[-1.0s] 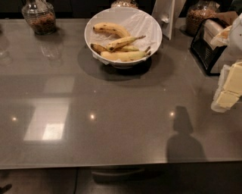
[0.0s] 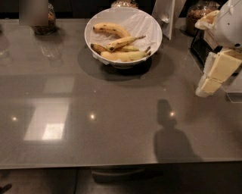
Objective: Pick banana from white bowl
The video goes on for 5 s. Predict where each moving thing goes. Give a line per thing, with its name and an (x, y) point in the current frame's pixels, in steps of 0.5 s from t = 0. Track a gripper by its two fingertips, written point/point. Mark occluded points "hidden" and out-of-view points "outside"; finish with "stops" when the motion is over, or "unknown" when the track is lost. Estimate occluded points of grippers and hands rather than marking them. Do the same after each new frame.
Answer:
robot gripper: (201, 94)/(196, 25) (179, 71)/(173, 5) (167, 55)/(160, 0) (159, 45)/(152, 0) (155, 41)/(146, 0) (149, 36)/(138, 1) (139, 31)/(128, 5) (135, 36)/(128, 18) (133, 41)/(127, 27) (131, 45)/(124, 32) (126, 48)/(120, 35)

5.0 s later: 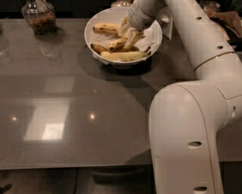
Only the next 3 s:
small spotted yellow banana: (123, 42) (123, 42) (123, 42) (123, 40) (124, 38) (131, 31) (143, 25)
robot gripper: (126, 48)/(120, 35) (122, 50)/(116, 37) (119, 52)/(113, 40) (120, 48)/(114, 38) (120, 45)/(114, 36) (126, 38)/(120, 29) (136, 33)/(131, 23)

